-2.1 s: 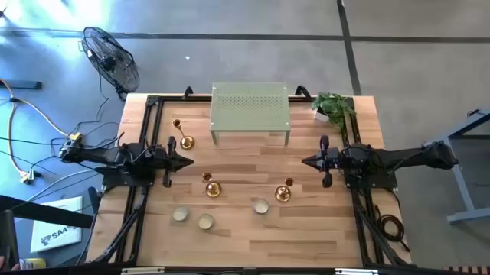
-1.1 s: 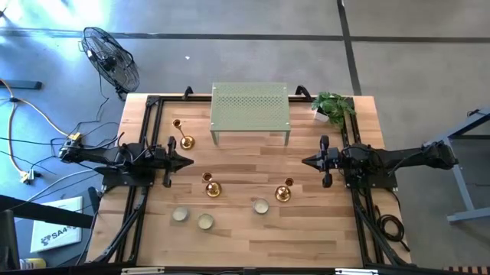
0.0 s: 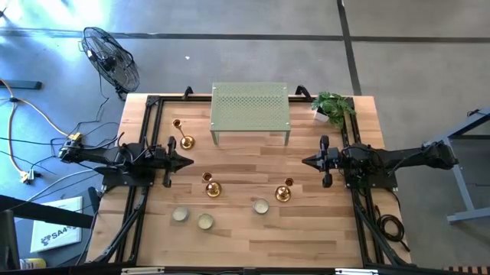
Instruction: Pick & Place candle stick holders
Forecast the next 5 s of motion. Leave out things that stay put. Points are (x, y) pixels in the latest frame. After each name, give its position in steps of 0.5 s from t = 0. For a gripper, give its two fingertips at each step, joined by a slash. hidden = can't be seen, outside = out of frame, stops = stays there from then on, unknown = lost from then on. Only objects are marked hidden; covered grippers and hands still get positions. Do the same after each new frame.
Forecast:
robot's left gripper: (194, 163)/(194, 163) (191, 168)/(191, 168) (192, 169)/(192, 169) (193, 165)/(193, 165) (194, 157)/(194, 157) (194, 156)/(194, 156) (193, 152)/(193, 155) (191, 150)/(189, 152) (148, 105)/(146, 110) (141, 99)/(141, 104) (146, 101)/(148, 107)
robot's right gripper: (302, 161)/(302, 161) (302, 161)/(302, 161) (302, 161)/(302, 161) (302, 161)/(302, 161) (308, 142)/(308, 142) (312, 133)/(312, 133) (312, 132)/(313, 128) (315, 131)/(315, 126) (321, 126)/(322, 118) stops

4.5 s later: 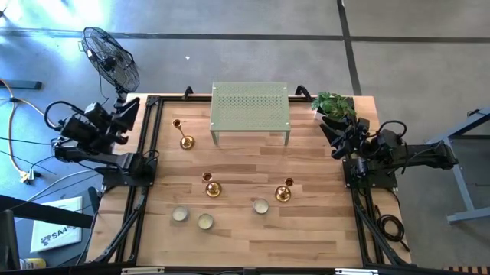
robot's left gripper: (141, 99)/(141, 104) (146, 101)/(148, 107) (147, 102)/(150, 116) (158, 101)/(163, 118) (145, 92)/(158, 108) (150, 95)/(163, 110) (156, 102)/(172, 114) (150, 101)/(166, 110) (167, 107)/(180, 116) (166, 118)/(179, 126) (167, 120)/(180, 128)

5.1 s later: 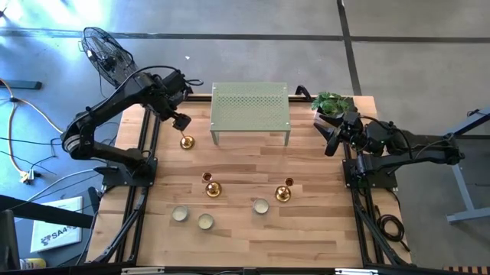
tall brass candlestick holder: (184, 135) (184, 135) (184, 135) (183, 135) (182, 136) (181, 136) (187, 121) (199, 94) (210, 85) (220, 87) (223, 86)
robot's left gripper: (169, 118)/(182, 126) (168, 122)/(181, 131) (172, 120)/(184, 129) (172, 122)/(184, 131) (177, 126)/(184, 130) (175, 129)/(179, 132) (182, 118)/(186, 123) (180, 85)/(185, 90) (207, 85)/(210, 91) (213, 84)/(217, 89) (210, 83)/(214, 88)

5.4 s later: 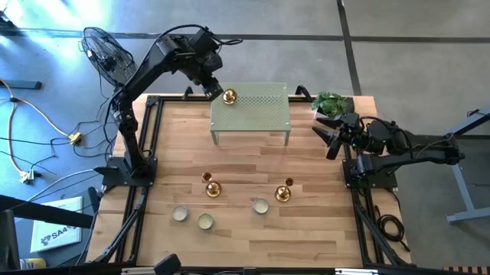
robot's left gripper: (212, 83)/(216, 89) (213, 83)/(216, 88) (208, 84)/(211, 89) (210, 105)/(212, 112) (210, 143)/(209, 151) (197, 172)/(197, 180) (175, 194)/(175, 202) (178, 190)/(178, 200) (182, 184)/(182, 195) (180, 184)/(179, 203) (169, 194)/(162, 219)
robot's right gripper: (311, 128)/(315, 120) (311, 128)/(315, 120) (311, 127)/(315, 119) (311, 129)/(314, 120) (310, 132)/(313, 124) (309, 138)/(311, 130) (304, 141)/(307, 132) (301, 145)/(303, 137) stops

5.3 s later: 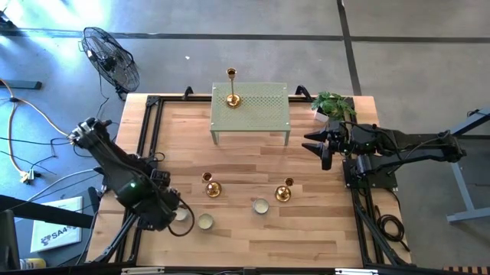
round tealight candle: (180, 214) hidden hidden hidden hidden hidden hidden hidden hidden (151, 211) (151, 211)
robot's left gripper: (165, 190)/(159, 214) (179, 204)/(171, 226) (180, 205)/(168, 225) (181, 209)/(171, 229) (185, 207)/(176, 226) (185, 212)/(175, 231) (186, 213)/(177, 232) (185, 215)/(178, 228) (183, 217)/(181, 222) (184, 217)/(183, 219) (185, 216)/(184, 219)

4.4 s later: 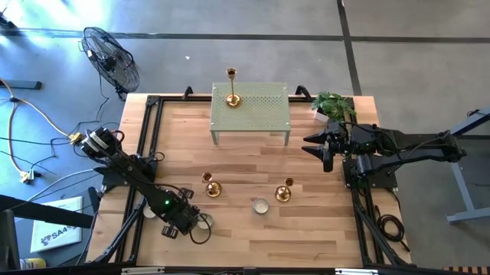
round tealight candle: (205, 222) (204, 222) (204, 222) (204, 222) (204, 222) (204, 222) (199, 223) (194, 224) hidden hidden hidden
robot's left gripper: (184, 217)/(183, 219) (184, 217)/(183, 219) (186, 215)/(185, 218) (187, 214)/(186, 218) (185, 214)/(184, 222) (185, 212)/(182, 230) (182, 214)/(178, 232) (162, 208)/(158, 226) (161, 204)/(156, 222) (158, 203)/(153, 222) (157, 204)/(153, 223)

